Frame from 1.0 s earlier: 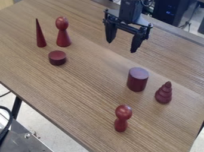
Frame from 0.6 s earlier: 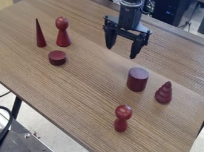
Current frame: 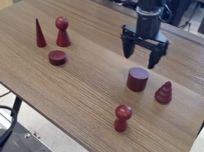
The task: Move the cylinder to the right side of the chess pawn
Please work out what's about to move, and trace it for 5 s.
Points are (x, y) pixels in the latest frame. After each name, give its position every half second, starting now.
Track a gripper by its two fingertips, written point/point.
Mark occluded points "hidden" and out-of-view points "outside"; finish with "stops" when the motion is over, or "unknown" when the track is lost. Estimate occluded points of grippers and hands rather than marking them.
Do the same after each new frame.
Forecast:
tall dark red cylinder: (138, 79) (138, 79) (138, 79) (138, 79) (138, 79) (138, 80) (135, 76) (121, 46) (103, 30) (87, 28) (81, 37)
black robot gripper: (127, 58)/(150, 69) (134, 65)/(158, 78) (131, 68)/(154, 82) (127, 69)/(151, 81) (127, 71)/(151, 83) (127, 77)/(149, 86) (123, 73)/(144, 82) (110, 44)/(131, 51) (92, 30)/(112, 34) (76, 28)/(95, 32) (71, 36)/(90, 40)

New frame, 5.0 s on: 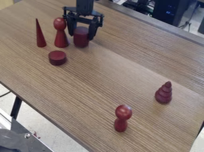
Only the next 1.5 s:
tall dark red cylinder: (81, 37) (85, 39) (88, 42) (91, 43)
black robot gripper: (71, 36)/(90, 40) (78, 33)/(97, 38) (84, 31)/(105, 37) (89, 29)/(111, 36)

